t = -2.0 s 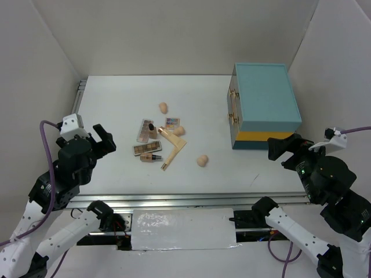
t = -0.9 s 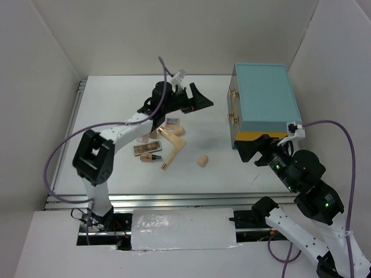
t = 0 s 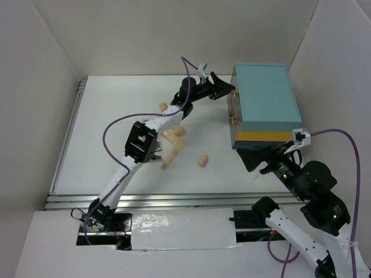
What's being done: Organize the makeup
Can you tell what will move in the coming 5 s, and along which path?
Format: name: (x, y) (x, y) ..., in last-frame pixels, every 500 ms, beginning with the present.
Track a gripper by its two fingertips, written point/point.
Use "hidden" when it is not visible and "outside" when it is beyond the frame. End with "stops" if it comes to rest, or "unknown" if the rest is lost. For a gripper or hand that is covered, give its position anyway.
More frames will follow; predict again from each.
wide clear drawer: (239, 97) (239, 97) (238, 98) (233, 100) (230, 100) (228, 98) (226, 98) stops
robot's left gripper: (230, 92)/(235, 87) (235, 94)/(239, 89) (235, 95)/(237, 92) (226, 99)/(228, 97) (217, 99)/(219, 96) (217, 95)/(219, 92) (211, 96)/(214, 93) (190, 94)/(198, 87) (165, 95)/(182, 89) (115, 128)/(138, 122) (98, 149)/(121, 143)
robot's right gripper: (237, 146)/(253, 144) (237, 147)/(253, 145) (237, 147)/(253, 145) (236, 147)/(253, 145) (236, 147)/(253, 145) (235, 146)/(251, 144) (233, 146)/(249, 144) (229, 146)/(245, 144) (204, 144)/(220, 141) (164, 130)/(180, 124) (161, 136)/(172, 129)

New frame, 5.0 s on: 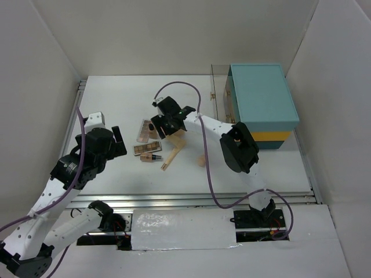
wide beige tube: (172, 138) (172, 138) (177, 136) (183, 107) (222, 86) (225, 101) stops
slim beige tube: (170, 158) (170, 158) (171, 161) (172, 161) (172, 162) (172, 162) (172, 162) (172, 162) (172, 162) (175, 163) (184, 140)
beige makeup sponge: (179, 131) (179, 132) (184, 137) (188, 143) (189, 145) (189, 145) (189, 145) (189, 145) (189, 145) hidden hidden
robot's right gripper: (161, 136)/(172, 130) (166, 138)/(173, 133) (172, 136)/(176, 134) (181, 96)/(185, 94) (222, 73)/(226, 73) (216, 78)/(236, 79) (163, 140)/(174, 127) (164, 159)/(169, 149) (168, 167)/(172, 160) (170, 164)/(171, 162) (174, 146)/(176, 144)

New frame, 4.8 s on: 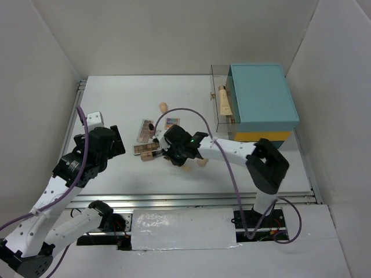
wide clear drawer: (224, 98) (224, 98) (224, 98) (224, 98) (225, 98) (229, 98) (234, 98) stops
slim beige tube: (178, 164) (197, 101) (219, 96) hidden hidden hidden hidden hidden hidden hidden hidden
robot's left gripper: (95, 149)/(119, 142) (95, 149)/(118, 142) (95, 148)/(119, 142) (96, 148)/(120, 142) (96, 148)/(119, 142) (96, 148)/(120, 141) (96, 148)/(120, 141) (100, 146)/(123, 140) (169, 112)/(185, 106) (208, 95)/(216, 87) (221, 99)/(226, 91)
robot's right gripper: (174, 163)/(176, 161) (199, 79)/(202, 78) (222, 79)/(225, 79) (210, 83)/(210, 83) (204, 92)/(204, 92) (223, 88)/(223, 88) (233, 88)/(233, 88) (223, 87)/(225, 87) (226, 98)/(249, 96) (216, 140)/(229, 131) (221, 151)/(232, 137)

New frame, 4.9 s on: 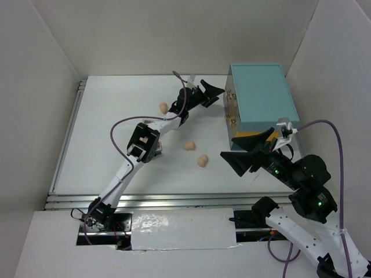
small clear drawer: (229, 94) (230, 94) (230, 94) (230, 94) (227, 94) (220, 93) (217, 93) stops
robot's left gripper: (219, 98)/(224, 90) (225, 98)/(229, 91) (226, 96)/(228, 91) (227, 96)/(229, 93) (222, 96)/(224, 93) (205, 95)/(207, 92) (199, 88)/(204, 81) (187, 90)/(204, 84) (150, 91)/(167, 86) (156, 102)/(168, 98) (160, 106)/(165, 105)
robot's right gripper: (220, 149)/(231, 137) (222, 155)/(232, 140) (221, 157)/(230, 142) (219, 157)/(228, 141) (218, 157)/(227, 141) (218, 157)/(227, 142) (216, 156)/(225, 141) (215, 155)/(225, 140) (213, 152)/(223, 139) stops

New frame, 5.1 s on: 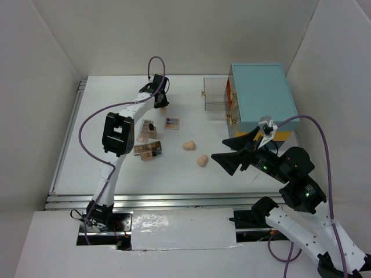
beige makeup sponge: (163, 108) (191, 103) (219, 98) (220, 101) stops
beige makeup sponge: (189, 145) (189, 145) (189, 145) (189, 145) (189, 145) (189, 145) (190, 140) hidden (219, 94) (224, 94) (228, 93)
robot's left gripper: (161, 106)/(165, 105) (185, 82)/(190, 82) (205, 82)/(220, 81) (192, 91)/(210, 91) (179, 133)/(195, 137) (182, 142)/(194, 145) (187, 143)/(191, 144) (198, 82)/(203, 82) (206, 82)/(218, 83) (197, 86)/(215, 89) (196, 137)/(214, 143)

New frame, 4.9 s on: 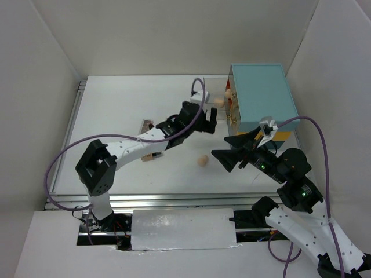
small clear drawer: (216, 94) (216, 94) (216, 94) (216, 94) (216, 94) (216, 94) (217, 94) (220, 94) (226, 94) (231, 94) (231, 94)
beige makeup sponge: (228, 93) (227, 93) (221, 89) (217, 87) (217, 87) (217, 87) (219, 87) (222, 87) hidden hidden hidden
beige makeup sponge: (202, 160) hidden hidden (208, 65) hidden hidden hidden hidden hidden hidden hidden
robot's left gripper: (197, 117)/(216, 122) (191, 157)/(206, 162) (192, 154)/(196, 155) (198, 82)/(206, 82) (203, 80)/(217, 81) (193, 79)/(197, 79) (193, 89)/(196, 88) (205, 89)/(210, 88) (215, 92)/(222, 91) (221, 96)/(231, 96) (204, 106)/(217, 104)
robot's right gripper: (211, 148)/(223, 136) (211, 147)/(224, 135) (212, 146)/(225, 135) (218, 143)/(232, 134) (217, 142)/(231, 134) (215, 142)/(229, 134) stops

